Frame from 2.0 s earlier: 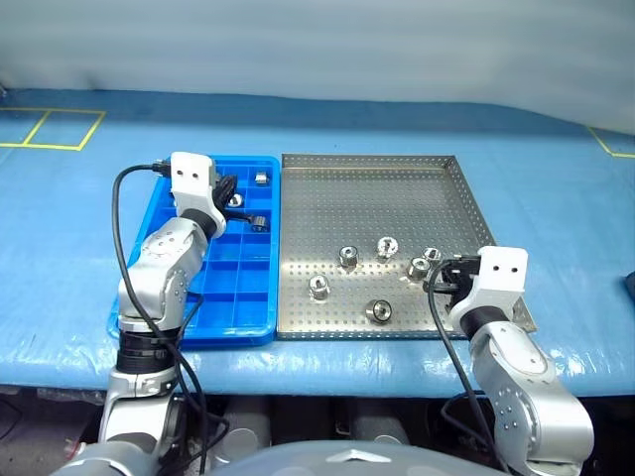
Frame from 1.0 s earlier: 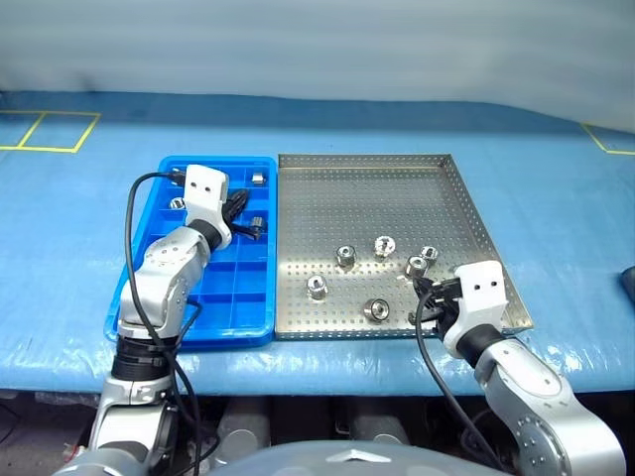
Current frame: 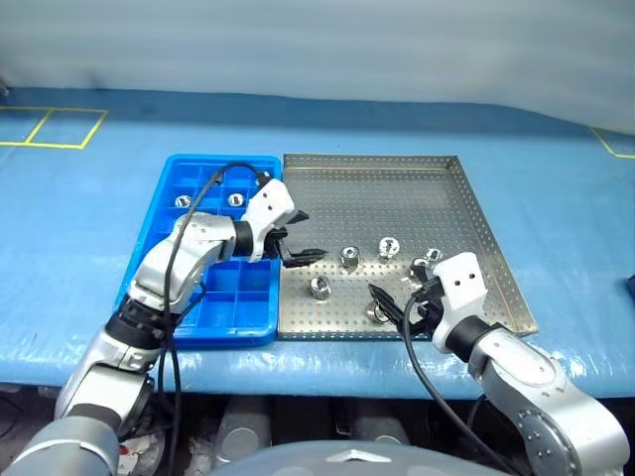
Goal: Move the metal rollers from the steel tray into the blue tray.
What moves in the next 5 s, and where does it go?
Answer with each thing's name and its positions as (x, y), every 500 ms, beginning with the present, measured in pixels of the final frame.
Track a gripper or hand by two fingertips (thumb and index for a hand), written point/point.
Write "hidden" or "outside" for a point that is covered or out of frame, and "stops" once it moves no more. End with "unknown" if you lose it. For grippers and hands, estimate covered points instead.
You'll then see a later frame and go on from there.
metal roller: (349, 257) (345, 256) (344, 255) (342, 218) (250, 178) (186, 215) (177, 229) (168, 244) (160, 256) (152, 259) (154, 257)
metal roller: (319, 288) (316, 288) (315, 288) (314, 288) (319, 288) (330, 288) (325, 288) (320, 288) (315, 288) (310, 291) (307, 271)
metal roller: (388, 248) (384, 246) (382, 246) (381, 245) (386, 246) (402, 252) (395, 250) (388, 248) (382, 246) stops
small metal roller: (433, 258) (428, 256) (427, 255) (425, 254) (432, 257) (446, 265) (439, 262) (433, 258) (427, 255) stops
metal roller: (420, 269) (416, 267) (414, 266) (413, 265) hidden (432, 276) (426, 273) (420, 269) (414, 266) stops
left gripper: (309, 216)/(328, 253) (348, 230)/(363, 265) (343, 241)/(356, 266) (350, 213)/(358, 227) (245, 171)/(266, 178) (177, 211)/(197, 213) (231, 224)/(250, 237) (286, 237)/(302, 261) (327, 255)/(336, 289) (316, 282)/(321, 317) (315, 262)/(320, 281)
right gripper: (369, 285)/(412, 266) (374, 285)/(420, 271) (376, 283)/(423, 269) (372, 279)/(418, 264) (325, 269)/(364, 242) (305, 278)/(338, 246) (326, 284)/(362, 257) (347, 290)/(387, 268) (364, 297)/(408, 280) (364, 296)/(408, 280) (358, 287)/(402, 270)

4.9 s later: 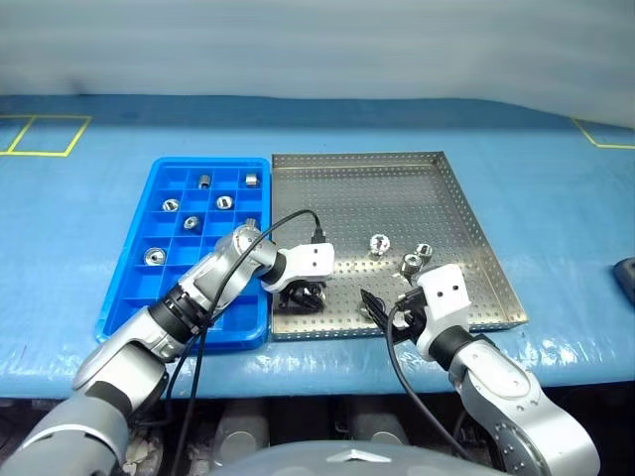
metal roller: (154, 257) (153, 257) hidden (200, 236) (200, 236) hidden hidden (152, 259) (148, 261) (145, 263) (141, 265)
metal roller: (314, 292) (283, 187) (207, 225) (202, 249) (201, 255) hidden hidden (179, 285) (175, 287) (172, 289) (168, 290)
metal roller: (372, 308) (371, 308) hidden hidden hidden hidden (388, 314) (374, 310) (368, 307) (364, 305) (358, 304)
metal roller: (379, 244) (378, 244) (404, 252) (415, 258) (416, 258) (408, 255) (400, 252) (382, 245) (373, 243) (370, 242) (367, 241)
small metal roller: (423, 253) (422, 253) (446, 265) (460, 273) (462, 274) (453, 269) (444, 264) (426, 255) (417, 250) (413, 249) (410, 247)
metal roller: (411, 265) hidden (433, 276) (445, 283) (447, 283) (438, 278) (429, 273) (413, 265) (406, 262) (403, 261) (400, 259)
left gripper: (322, 284)/(323, 306) (285, 175)/(307, 181) (198, 215)/(225, 215) (193, 241)/(218, 242) (211, 240)/(237, 246) (257, 227)/(283, 245) (302, 213)/(329, 244) (346, 243)/(352, 284) (361, 268)/(354, 314) (362, 280)/(353, 320) (361, 290)/(357, 318)
right gripper: (360, 290)/(405, 274) (348, 279)/(389, 256) (314, 283)/(346, 251) (298, 292)/(326, 254) (302, 295)/(330, 258) (327, 294)/(360, 264) (352, 294)/(391, 270) (376, 302)/(421, 285) (385, 303)/(432, 288) (385, 298)/(434, 284) (383, 294)/(432, 280)

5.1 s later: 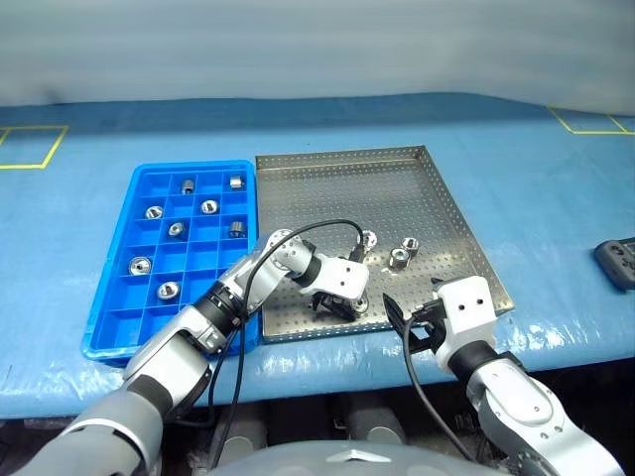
metal roller: (140, 266) hidden hidden (229, 226) (257, 219) (263, 217) (251, 220) (197, 235) (156, 255) stops
metal roller: (168, 291) (187, 279) (213, 267) (246, 255) (272, 249) (276, 249) (273, 253) hidden (180, 288) stops
metal roller: (357, 303) (275, 237) (202, 217) (190, 250) (205, 247) (217, 249) hidden hidden (140, 321) stops
metal roller: (366, 241) (386, 247) (413, 257) (448, 275) (477, 294) (482, 297) (481, 297) hidden (383, 246) (380, 247) (369, 233)
small metal roller: (409, 247) (429, 256) (458, 271) (495, 297) (526, 321) (532, 326) (520, 317) (466, 277) hidden (429, 256) (431, 257)
metal roller: (399, 259) (417, 267) hidden (478, 305) (506, 328) (512, 333) (511, 332) hidden hidden hidden hidden
left gripper: (361, 292)/(357, 317) (270, 230)/(285, 242) (191, 213)/(219, 218) (180, 245)/(205, 251) (194, 242)/(220, 248) (209, 240)/(237, 251) (229, 223)/(273, 241) (301, 190)/(339, 214) (342, 223)/(371, 261) (337, 249)/(367, 284) (322, 240)/(357, 272)
right gripper: (383, 294)/(432, 279) (333, 281)/(370, 251) (284, 283)/(307, 239) (259, 302)/(279, 254) (258, 307)/(278, 258) (261, 307)/(283, 259) (282, 290)/(308, 249) (359, 235)/(402, 226) (369, 238)/(411, 230) (364, 245)/(396, 240) (358, 230)/(382, 225)

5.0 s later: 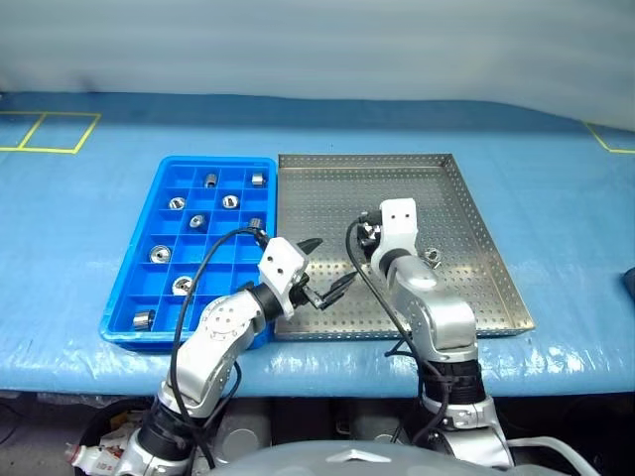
metal roller: (160, 255) (180, 244) (220, 228) (246, 221) (244, 222) (225, 228) (186, 244) (163, 254) stops
metal roller: (183, 287) (199, 278) (236, 263) (258, 256) (258, 256) hidden hidden (187, 286) stops
metal roller: (144, 319) (160, 307) hidden hidden hidden (200, 285) (166, 306) (146, 318) stops
metal roller: (369, 233) (306, 206) (271, 220) (296, 239) (297, 239) (278, 240) (243, 248) (222, 253) stops
small metal roller: (431, 257) (447, 266) (489, 292) (517, 311) (516, 309) (513, 306) hidden (462, 239) hidden hidden (338, 231)
metal roller: hidden (435, 277) (473, 301) (499, 319) (498, 318) (480, 306) (442, 283) hidden hidden hidden hidden
left gripper: (322, 240)/(357, 272) (259, 235)/(301, 259) (231, 241)/(277, 255) (241, 236)/(288, 252) (256, 231)/(301, 250) (276, 229)/(318, 253) (295, 230)/(334, 257) (307, 231)/(345, 260) (305, 234)/(344, 262) (304, 238)/(341, 265) (304, 239)/(342, 265)
right gripper: (358, 230)/(382, 225) (295, 205)/(315, 196) (261, 220)/(281, 211) (285, 239)/(306, 230) (297, 229)/(325, 218) (326, 220)/(363, 208) (368, 246)/(409, 236) (390, 260)/(433, 252) (387, 261)/(429, 253) (385, 264)/(427, 256) (382, 265)/(424, 257)
human hand: outside outside outside outside outside outside outside (470, 251)/(466, 236) outside outside (376, 214)/(371, 198)

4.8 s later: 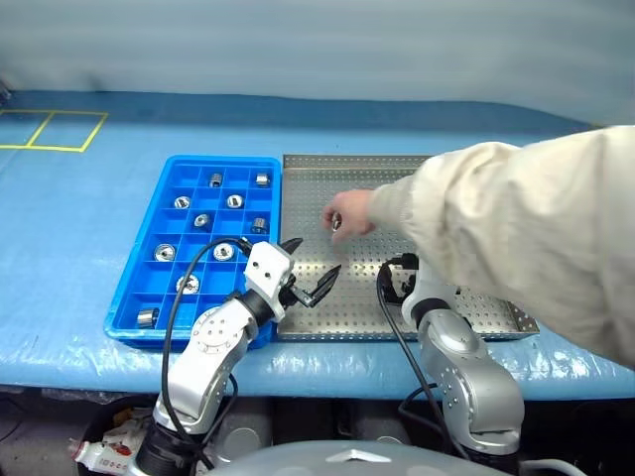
metal roller: (165, 253) (164, 253) (164, 253) (164, 253) (164, 253) (167, 251) (169, 250) (171, 249) (181, 245) (196, 238) (206, 234)
metal roller: (188, 285) (187, 286) (187, 286) (187, 286) (188, 285) (189, 284) (191, 283) (193, 282) hidden (214, 271) (224, 267)
metal roller: (148, 317) (147, 318) (147, 318) (147, 318) (147, 318) (150, 317) (152, 315) (153, 314) (161, 308) (175, 298) (182, 291)
metal roller: (223, 252) (223, 252) (223, 252) (223, 252) (224, 252) (226, 252) (227, 251) (229, 251) (238, 248) (251, 244) (260, 242)
small metal roller: (336, 221) (340, 245) (339, 244) (338, 243) (339, 243) (340, 244) (340, 246) (340, 248) (316, 235) (281, 241) (291, 264)
metal roller: hidden hidden (549, 350) hidden (449, 264) (452, 265) (454, 266) (455, 268) (465, 274) (481, 285) (492, 292)
left gripper: (304, 239)/(341, 265) (304, 239)/(342, 265) (304, 239)/(343, 265) (305, 239)/(343, 265) (300, 236)/(339, 262) (293, 234)/(333, 257) (290, 235)/(330, 257) (286, 236)/(326, 258) (260, 242)/(301, 262) (239, 255)/(281, 275) (246, 263)/(284, 290)
right gripper: (382, 265)/(424, 257) (382, 265)/(424, 257) (382, 265)/(424, 257) (381, 265)/(423, 257) (372, 242)/(413, 234) (357, 224)/(394, 216) (345, 235)/(375, 227) (332, 245)/(355, 238) (306, 235)/(326, 226) (272, 243)/(290, 231) (278, 270)/(299, 247)
human hand: (334, 239)/(325, 222) (438, 177)/(440, 163) (515, 312)/(513, 285) (534, 338)/(532, 314) outside outside outside outside outside outside outside

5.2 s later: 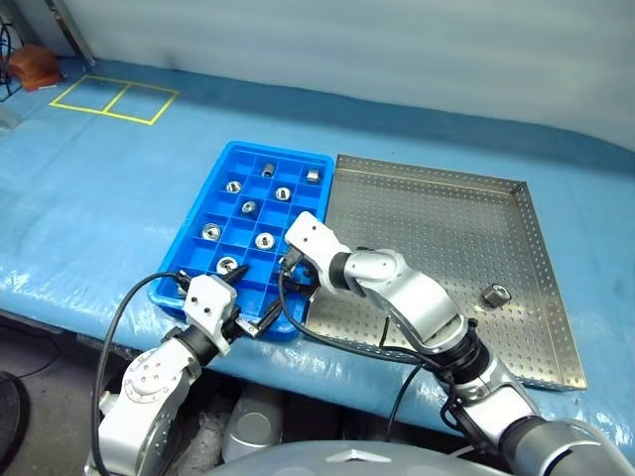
metal roller: (210, 232) (197, 237) (159, 256) (159, 256) (159, 257) (163, 255) (184, 244) (224, 229) (262, 219) (272, 216) hidden
metal roller: (227, 266) (215, 272) (182, 288) (183, 289) (182, 289) (186, 286) (204, 277) (239, 263) (272, 254) (281, 252) hidden
metal roller: (186, 289) (175, 297) (142, 321) (143, 322) (142, 323) (146, 320) hidden (208, 280) (232, 269) (241, 266) hidden
metal roller: (264, 241) (252, 244) (218, 254) (218, 254) (218, 255) (221, 253) (240, 247) (274, 240) hidden hidden (280, 238)
small metal roller: (296, 273) (282, 275) (251, 282) (251, 282) (251, 282) hidden (275, 275) hidden hidden hidden (307, 271)
metal roller: (496, 296) (483, 286) hidden hidden hidden (375, 215) (322, 223) (288, 247) (294, 265) (289, 287) (264, 297)
left gripper: (249, 266)/(286, 296) (291, 262)/(323, 293) (320, 260)/(352, 296) (322, 262)/(355, 297) (318, 260)/(350, 295) (283, 240)/(322, 264) (224, 230)/(270, 246) (195, 235)/(245, 247) (195, 234)/(245, 246) (210, 227)/(258, 242) (246, 207)/(288, 230)
right gripper: (280, 281)/(303, 254) (353, 206)/(394, 198) (414, 228)/(457, 230) (421, 248)/(463, 255) (427, 252)/(458, 258) (379, 223)/(404, 219) (310, 224)/(331, 213) (275, 253)/(296, 237) (279, 273)/(301, 255) (285, 285)/(310, 267) (318, 265)/(349, 241)

